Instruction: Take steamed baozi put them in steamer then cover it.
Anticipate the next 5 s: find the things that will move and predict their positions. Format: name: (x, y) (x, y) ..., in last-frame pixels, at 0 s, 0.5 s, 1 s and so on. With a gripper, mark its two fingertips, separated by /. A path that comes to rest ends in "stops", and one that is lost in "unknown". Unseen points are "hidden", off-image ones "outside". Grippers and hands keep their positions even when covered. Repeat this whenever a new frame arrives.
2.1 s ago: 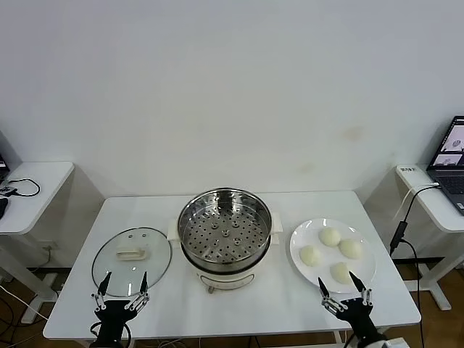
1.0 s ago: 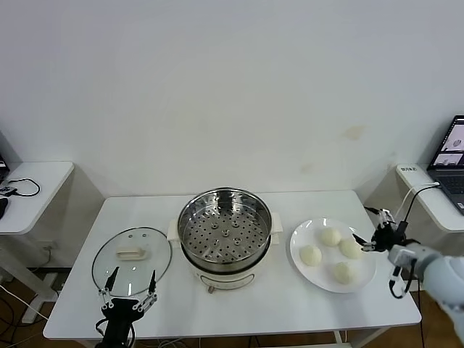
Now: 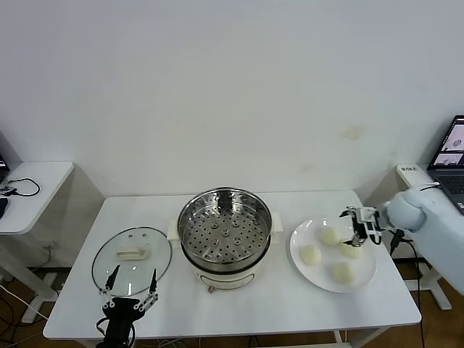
white baozi: (330, 236) (330, 236) (330, 236) (330, 234) (327, 217) (301, 185) (254, 183) (228, 202) (226, 205) stops
robot's left gripper: (120, 264)/(156, 269) (119, 264)/(155, 269) (118, 264)/(154, 269) (118, 264)/(154, 268) (117, 263)/(153, 267) (117, 262)/(153, 267) (112, 262)/(148, 265) (108, 260)/(145, 264) (109, 260)/(146, 264) (110, 259)/(147, 263) (110, 256)/(147, 260)
robot's right gripper: (340, 219)/(342, 244) (331, 222)/(335, 245) (332, 230)/(334, 246) (333, 228)/(335, 243) (330, 208)/(333, 223) (297, 170)/(301, 186) (249, 178)/(258, 194) (222, 198)/(236, 209) (218, 203)/(233, 210) (213, 200)/(236, 210) (232, 177)/(253, 194)

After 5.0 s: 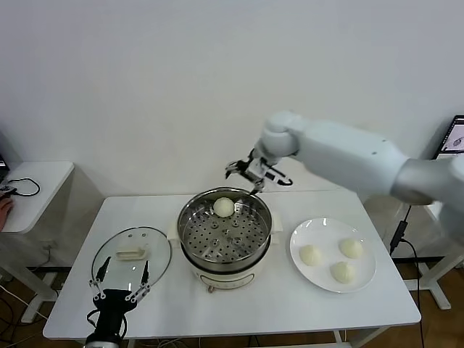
white baozi: (310, 255) (310, 255) (310, 255) (310, 255) (310, 255) (311, 254) (309, 237) (304, 200) (266, 200) (219, 209) (204, 221)
robot's left gripper: (110, 256)/(147, 260) (107, 259)/(144, 263) (102, 260)/(139, 263) (98, 262)/(135, 265) (97, 264)/(135, 267) (98, 265)/(135, 267) (98, 263)/(136, 266) (100, 261)/(138, 264) (98, 259)/(137, 262) stops
robot's right gripper: (232, 177)/(253, 194) (291, 183)/(304, 208) (315, 220)/(325, 246) (317, 240)/(325, 265) (310, 245)/(318, 269) (308, 248)/(314, 265) (313, 236)/(317, 252) (306, 193)/(310, 211) (255, 180)/(258, 200) (217, 202)/(220, 221) (204, 214)/(207, 232)

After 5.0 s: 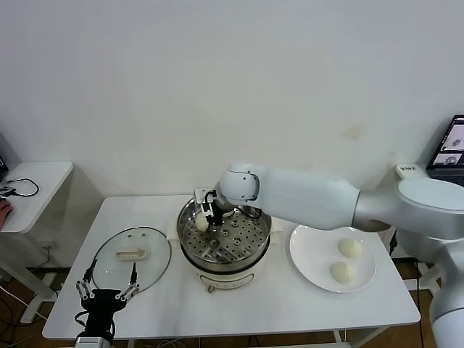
white baozi: (343, 272) (343, 272) (343, 272) (343, 272) (343, 272) (343, 272) (343, 272) (342, 265) (342, 237) (305, 197) (257, 208)
robot's left gripper: (97, 259)/(135, 262) (98, 259)/(136, 261) (102, 257)/(140, 260) (107, 261)/(145, 265) (108, 264)/(146, 268) (106, 267)/(143, 271) (106, 268)/(143, 272) (106, 268)/(143, 272) (109, 265)/(146, 270) (106, 265)/(144, 269) (99, 264)/(138, 266)
robot's right gripper: (204, 214)/(207, 232) (201, 213)/(205, 238) (226, 193)/(233, 220) (292, 202)/(303, 229) (339, 238)/(350, 266) (344, 254)/(354, 281) (343, 261)/(351, 282) (343, 264)/(347, 275) (345, 235)/(348, 248) (309, 186)/(312, 200) (253, 200)/(261, 213)

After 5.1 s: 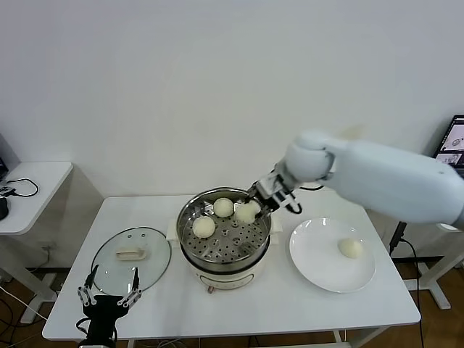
white baozi: (247, 212) (228, 239) (220, 249) stops
white baozi: (351, 248) (351, 248) (351, 248) (351, 248) (351, 248) (351, 248) (351, 248) (350, 247) (350, 240) (342, 211) (296, 192)
robot's left gripper: (99, 264)/(137, 266) (96, 263)/(136, 265) (96, 263)/(136, 264) (100, 260)/(139, 262) (107, 257)/(146, 261) (110, 260)/(148, 265) (109, 261)/(146, 266) (108, 262)/(145, 267) (108, 262)/(145, 267) (109, 260)/(147, 265) (110, 258)/(148, 262)
robot's right gripper: (246, 207)/(254, 220) (220, 238)/(233, 247) (211, 244)/(232, 254) (225, 205)/(249, 222) (297, 186)/(310, 212) (346, 220)/(354, 246) (358, 235)/(363, 260) (353, 237)/(356, 259) (351, 237)/(352, 252) (349, 208)/(350, 224) (296, 179)/(298, 197)

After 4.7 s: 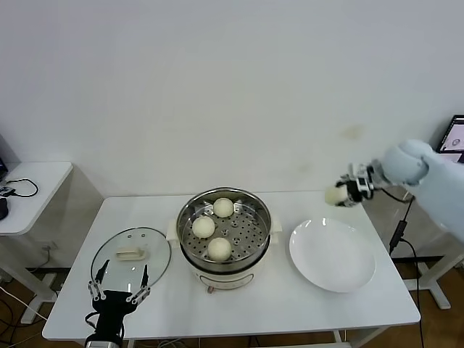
white baozi: (336, 195) (269, 191) (245, 216) (246, 224) stops
robot's left gripper: (110, 259)/(147, 264) (110, 258)/(148, 262) (108, 259)/(146, 263) (109, 258)/(147, 262) (109, 259)/(147, 263) (109, 258)/(147, 261) (107, 260)/(144, 263) (105, 255)/(140, 262) (105, 260)/(125, 275) (116, 250)/(124, 266) (120, 240)/(124, 256)
robot's right gripper: (336, 190)/(336, 207) (271, 185)/(273, 203) (249, 210)/(249, 228) (251, 218)/(250, 236) (252, 211)/(250, 236) (248, 197)/(243, 224) (248, 173)/(231, 198) (303, 166)/(275, 178) (369, 203)/(338, 204) (400, 224)/(367, 221) (415, 238)/(380, 232)

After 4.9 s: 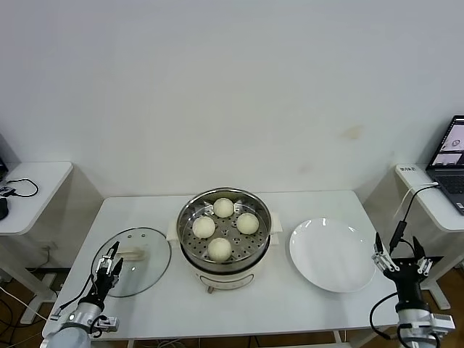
glass lid with cream handle: (132, 262) (132, 262) (132, 262) (132, 262) (131, 261) (123, 258) (107, 254) (108, 241) (143, 229) (180, 219) (210, 217)
robot's left gripper: (119, 241)/(124, 257) (122, 235)/(126, 252) (126, 233)/(129, 250) (127, 229)/(130, 246) (128, 235)/(130, 243) (126, 234)/(126, 236) (107, 229)/(107, 230) (96, 212)/(97, 214) (137, 200)/(138, 202) (176, 188)/(177, 190) (205, 190)/(206, 192)
robot's right gripper: (414, 236)/(379, 231) (414, 242)/(379, 236) (412, 245)/(377, 239) (409, 247)/(375, 241) (405, 247)/(371, 241) (401, 244)/(367, 240) (393, 241)/(359, 239) (384, 242)/(350, 242) (380, 245)/(346, 244) (371, 247)/(338, 247) (363, 248)/(331, 249)

